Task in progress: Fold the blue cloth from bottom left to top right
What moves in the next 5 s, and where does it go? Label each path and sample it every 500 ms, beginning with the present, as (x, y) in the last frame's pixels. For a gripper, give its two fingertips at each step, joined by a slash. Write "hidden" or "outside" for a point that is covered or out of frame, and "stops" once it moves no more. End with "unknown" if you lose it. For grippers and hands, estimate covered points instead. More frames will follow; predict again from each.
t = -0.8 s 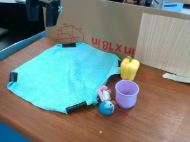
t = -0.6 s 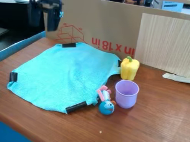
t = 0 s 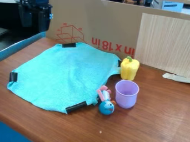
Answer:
blue cloth: (65, 76) (65, 76) (65, 76) (65, 76) (65, 76) (65, 76) (65, 76) (58, 78) (53, 79) (58, 79) (67, 79)
black robot gripper: (27, 26)/(43, 31) (15, 39)/(31, 43) (1, 48)/(18, 52) (1, 60)/(17, 63) (0, 71)/(18, 74) (0, 75)/(17, 77) (8, 81)/(13, 82) (3, 71)/(5, 73) (3, 67)/(4, 67) (25, 65)/(28, 65) (58, 60)/(61, 60)

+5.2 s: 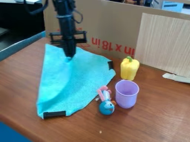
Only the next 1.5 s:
blue cloth: (71, 78) (76, 76) (80, 75) (80, 75)
black robot gripper: (69, 57)/(72, 57) (86, 55)/(89, 55) (95, 59)/(101, 59) (96, 60)/(109, 60)

